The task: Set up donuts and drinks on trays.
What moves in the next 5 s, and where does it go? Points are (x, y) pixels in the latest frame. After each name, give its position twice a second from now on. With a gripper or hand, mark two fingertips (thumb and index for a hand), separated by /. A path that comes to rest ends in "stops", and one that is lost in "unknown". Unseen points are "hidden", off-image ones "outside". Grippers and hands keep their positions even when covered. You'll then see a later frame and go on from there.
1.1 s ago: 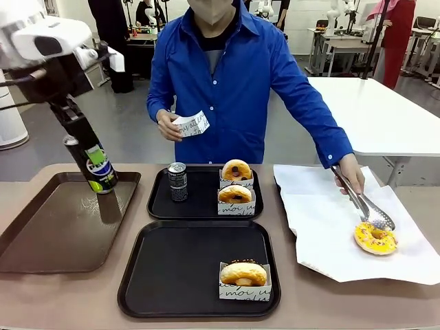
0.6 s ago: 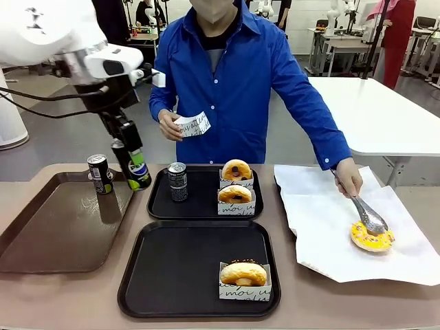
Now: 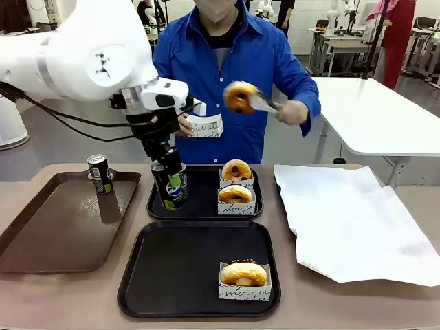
black and green Pepsi can: (168, 185) (173, 206) (152, 210) (10, 247) (8, 246) (19, 240) (94, 210) (153, 211) (166, 226) (166, 240) (166, 243)
yellow sprinkled donut: (241, 98) (214, 115) (239, 165) (247, 230) stops
printed paper donut holder: (203, 126) (214, 125) (239, 179) (246, 239) stops
metal tongs: (271, 107) (247, 105) (277, 92) (294, 93) (291, 95) (275, 97) (262, 92) (262, 92) (271, 95) (280, 98) (278, 101)
human hand on the left: (189, 115)/(193, 129) (195, 112)/(199, 126) (223, 164)/(221, 179) (230, 228)/(230, 242) (223, 181)/(219, 194) (172, 165)/(167, 174) (157, 162)/(154, 169) outside outside outside outside
human hand on the right: (276, 105)/(277, 116) (260, 99)/(256, 113) (289, 96)/(287, 109) (302, 95)/(298, 108) (297, 100)/(290, 113) (276, 104)/(265, 115) (263, 102)/(251, 113) (262, 102)/(250, 113) (267, 104)/(259, 115) (272, 106)/(267, 117) (272, 108)/(266, 119)
robot's left gripper: (177, 185)/(166, 175) (182, 205)/(172, 195) (162, 210)/(155, 199) (6, 250)/(12, 230) (2, 251)/(8, 230) (6, 250)/(12, 229) (123, 205)/(119, 190) (172, 210)/(164, 197) (176, 233)/(168, 218) (174, 244)/(167, 228) (176, 247)/(165, 224)

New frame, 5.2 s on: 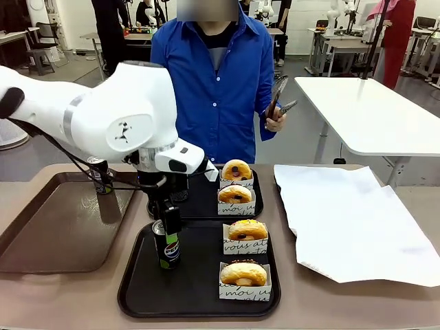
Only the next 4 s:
robot's left gripper: (173, 242)/(162, 219) (152, 208)/(135, 190) (148, 206)/(129, 189) (151, 194)/(132, 183) (46, 139)/(52, 158) outside outside stops

